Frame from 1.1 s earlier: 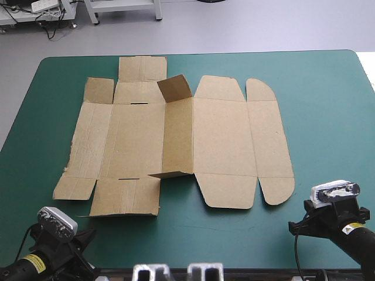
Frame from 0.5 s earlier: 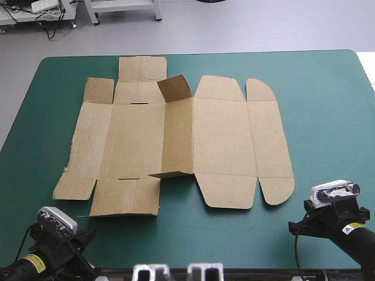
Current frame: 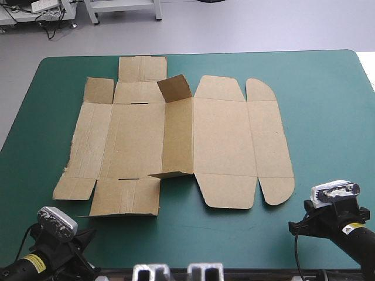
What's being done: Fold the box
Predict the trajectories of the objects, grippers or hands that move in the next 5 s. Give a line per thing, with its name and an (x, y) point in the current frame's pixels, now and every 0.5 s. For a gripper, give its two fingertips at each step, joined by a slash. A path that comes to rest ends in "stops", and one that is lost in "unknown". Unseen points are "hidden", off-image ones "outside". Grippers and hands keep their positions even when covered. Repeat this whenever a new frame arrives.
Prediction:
left gripper: (95, 231)/(100, 271) (83, 171)/(90, 217) (61, 147)/(59, 154) (59, 149)/(47, 163) (62, 145)/(51, 155) (67, 143)/(58, 152) (77, 146)/(68, 155) (85, 145)/(76, 154) (91, 137)/(84, 145) (98, 130)/(91, 136) (101, 125)/(96, 131)

